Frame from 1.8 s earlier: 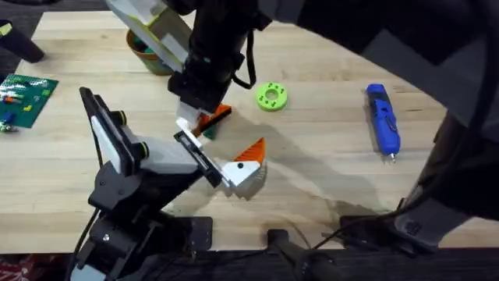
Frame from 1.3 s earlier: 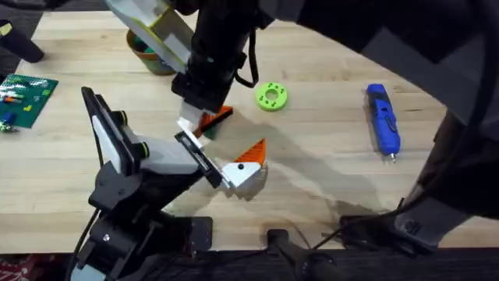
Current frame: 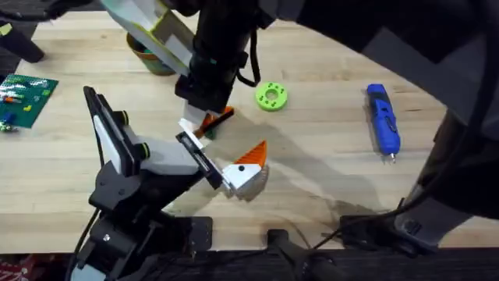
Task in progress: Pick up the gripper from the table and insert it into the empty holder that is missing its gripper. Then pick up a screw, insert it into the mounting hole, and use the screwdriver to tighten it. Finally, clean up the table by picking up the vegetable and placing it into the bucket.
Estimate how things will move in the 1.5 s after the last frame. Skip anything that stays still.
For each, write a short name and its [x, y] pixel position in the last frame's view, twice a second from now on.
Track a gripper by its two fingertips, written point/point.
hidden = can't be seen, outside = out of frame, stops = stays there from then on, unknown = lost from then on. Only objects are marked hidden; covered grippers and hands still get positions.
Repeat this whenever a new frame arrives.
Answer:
right gripper: [196, 124]/[200, 119] [198, 125]/[202, 120] [201, 136]/[205, 130] [201, 116]/[205, 110]

